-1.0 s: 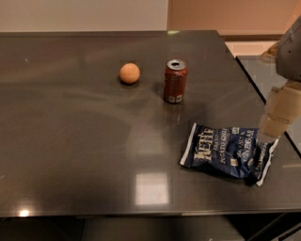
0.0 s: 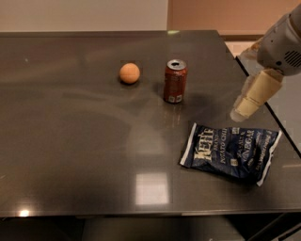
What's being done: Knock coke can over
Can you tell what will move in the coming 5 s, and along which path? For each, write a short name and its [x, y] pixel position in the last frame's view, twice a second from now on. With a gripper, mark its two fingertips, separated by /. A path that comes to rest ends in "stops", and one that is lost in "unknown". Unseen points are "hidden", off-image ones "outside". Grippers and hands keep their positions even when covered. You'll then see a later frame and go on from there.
red coke can: [175, 81] [175, 81] [175, 81] [175, 81] [175, 81] [175, 81] [174, 82] [173, 82] [175, 81] [178, 87] [175, 94]
robot gripper: [236, 117]/[242, 55] [214, 105]/[227, 51] [192, 93]/[212, 46] [177, 91]/[197, 48] [168, 93]/[189, 52] [164, 92]/[183, 56] [165, 87]/[177, 63] [167, 82]/[174, 66] [169, 82]/[175, 64] [172, 90]/[174, 69] [170, 98]/[167, 75]

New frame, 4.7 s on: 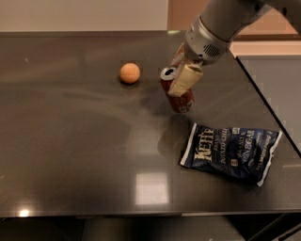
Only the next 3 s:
red coke can: [177, 90] [174, 96] [171, 100] [168, 103] [166, 105] [156, 112] [147, 118]
robot gripper: [172, 93]/[171, 71] [169, 101]/[165, 77] [167, 106]/[161, 81] [165, 110]/[157, 85] [163, 113]/[153, 88] [168, 123]/[150, 84] [173, 133]/[147, 81]

